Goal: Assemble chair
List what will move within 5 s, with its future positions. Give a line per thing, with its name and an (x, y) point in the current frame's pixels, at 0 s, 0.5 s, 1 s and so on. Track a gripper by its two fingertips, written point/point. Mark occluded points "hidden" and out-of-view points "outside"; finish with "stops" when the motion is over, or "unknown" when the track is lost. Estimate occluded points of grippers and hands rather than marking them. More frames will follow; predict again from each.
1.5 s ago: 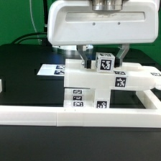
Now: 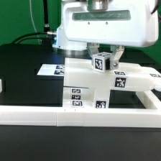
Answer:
white cube nut with markers: (102, 62) (106, 63) (106, 63) (106, 63) (106, 63) (106, 63) (106, 63) (108, 63) (110, 63) (106, 63) (110, 64)
white chair assembly: (106, 81) (108, 81) (108, 81) (108, 81) (108, 81) (108, 81) (108, 81) (109, 81) (111, 81) stops
gripper: (100, 66)/(110, 68) (103, 66)/(109, 69) (96, 66)/(116, 71) (89, 65)/(121, 68) (90, 64)/(124, 64) (91, 67)/(123, 65) (99, 67)/(114, 66) (99, 67)/(114, 67) (102, 66)/(116, 67) (99, 66)/(111, 68) (101, 65)/(107, 68)

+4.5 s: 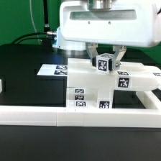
white cube nut with markers: (106, 63) (110, 64) (113, 64) (131, 67) (148, 69) (148, 69) (148, 69) (148, 69) (145, 68) (131, 66) (117, 64)
white chair assembly: (109, 81) (111, 81) (112, 81) (118, 82) (123, 83) (123, 83) (123, 83) (123, 83) (122, 82) (119, 82) (116, 82)
gripper: (99, 66)/(111, 68) (101, 65)/(107, 68) (103, 65)/(106, 68) (98, 64)/(113, 69) (93, 65)/(116, 68) (98, 59)/(123, 61) (97, 57)/(128, 56) (91, 58)/(123, 57) (82, 61)/(113, 60) (61, 65)/(91, 65) (56, 69)/(85, 70)

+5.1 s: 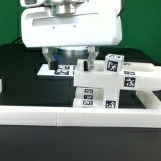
gripper: (55, 69)/(84, 70) (56, 55)/(87, 54) (59, 52)/(90, 51) (93, 49)/(129, 51) (93, 52)/(128, 54) (98, 61)/(132, 65) (107, 63)/(122, 65) (108, 63)/(121, 65) (106, 63)/(114, 66) (109, 63)/(112, 66) (114, 63)/(111, 66)

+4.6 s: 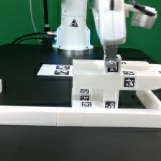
white cube nut with markers: (113, 64) (114, 64) (114, 64) (114, 64) (114, 64) (114, 64) (114, 64) (115, 65) (114, 65) (116, 65) (118, 65)
white chair assembly: (113, 81) (114, 81) (115, 82) (115, 82) (115, 82) (115, 82) (115, 82) (115, 82) (115, 82) (116, 82) (117, 82)
gripper: (110, 63)/(111, 65) (114, 63)/(111, 66) (115, 62)/(113, 68) (106, 62)/(122, 68) (100, 62)/(132, 67) (97, 64)/(132, 67) (107, 65)/(122, 66) (107, 65)/(121, 67) (107, 64)/(117, 66) (110, 64)/(114, 66) (113, 63)/(113, 66)

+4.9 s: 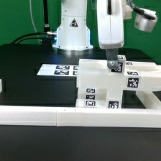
gripper: (113, 63)/(113, 66) (117, 63)/(112, 66) (118, 60)/(111, 67) (130, 32)/(126, 33) (132, 34)/(129, 35) (138, 26)/(139, 26) (137, 26)/(140, 27) (134, 23)/(154, 25) (126, 25)/(155, 24) (125, 26)/(154, 24) (123, 40)/(150, 38)

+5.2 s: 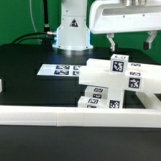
white cube nut with markers: hidden hidden hidden hidden hidden hidden hidden hidden hidden (117, 59) (117, 52)
gripper: (118, 50)/(144, 48) (116, 51)/(142, 50) (111, 58)/(135, 57) (107, 68)/(131, 68) (107, 69)/(131, 69) (110, 77)/(132, 77) (110, 80)/(132, 80) (111, 81)/(128, 81) (115, 81)/(124, 81) (112, 63)/(121, 63) (112, 54)/(122, 53)

